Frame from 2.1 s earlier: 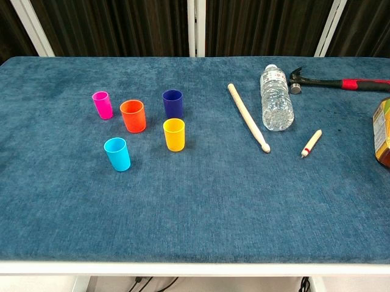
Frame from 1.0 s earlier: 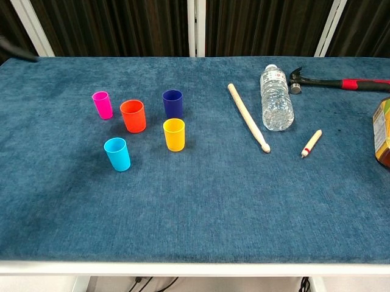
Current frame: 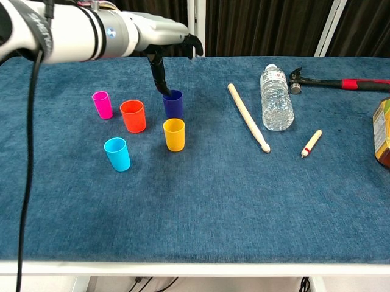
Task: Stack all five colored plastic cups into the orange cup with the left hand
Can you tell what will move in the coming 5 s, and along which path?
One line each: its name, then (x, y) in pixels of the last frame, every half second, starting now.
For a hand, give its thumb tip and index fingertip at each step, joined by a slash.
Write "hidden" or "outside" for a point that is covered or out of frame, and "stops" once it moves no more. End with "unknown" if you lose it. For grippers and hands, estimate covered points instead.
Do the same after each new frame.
dark blue cup: (173, 105) (173, 105) (173, 105) (173, 104) (179, 89) (150, 68) (130, 87) (131, 104) (133, 116) stops
robot hand: (171, 95)/(200, 55) (168, 108)/(194, 75) (170, 113)/(188, 93) (169, 114)/(182, 100) (176, 100)/(189, 86) (146, 81)/(162, 64) (127, 99)/(142, 84) (129, 108)/(146, 91) (141, 107)/(164, 85) (164, 119)/(191, 94) (166, 136)/(193, 112)

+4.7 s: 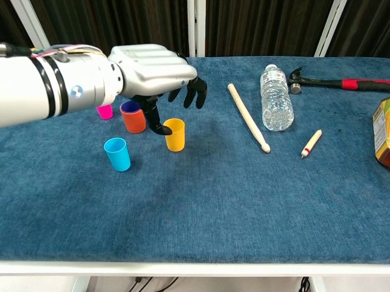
yellow cup: (174, 134) (174, 134) (174, 134) (173, 134) (168, 108) (147, 89) (132, 96) (132, 111) (132, 114) stops
robot hand: (171, 132)/(199, 108) (163, 139)/(189, 116) (166, 147)/(187, 127) (170, 146)/(185, 130) (168, 119)/(180, 105) (147, 100)/(158, 87) (133, 106)/(144, 93) (131, 105)/(155, 81) (97, 122)/(131, 89) (91, 161)/(126, 125) (102, 170)/(134, 139)

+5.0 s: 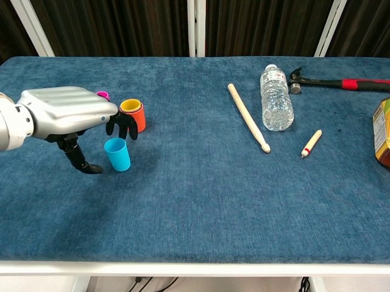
light blue cup: (117, 155) (112, 157) (112, 133) (114, 92) (127, 96) (127, 97) (128, 101) (132, 114) stops
robot hand: (102, 170)/(134, 139) (106, 168)/(122, 150) (107, 144)/(121, 126) (111, 101)/(123, 85) (124, 103)/(135, 89) (123, 104)/(134, 89) (119, 101)/(133, 84) (102, 95)/(122, 69) (99, 105)/(114, 85) (100, 110)/(110, 96) (100, 108)/(106, 96)

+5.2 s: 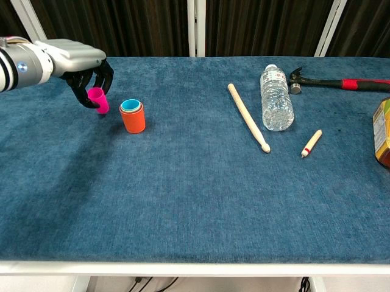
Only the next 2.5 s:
pink cup: (98, 100) (101, 75) (119, 90) (124, 96) (133, 113) (133, 113)
robot hand: (99, 106)/(104, 94) (102, 81)/(107, 68) (120, 96)/(126, 83) (125, 102)/(130, 89) (121, 101)/(147, 63) outside

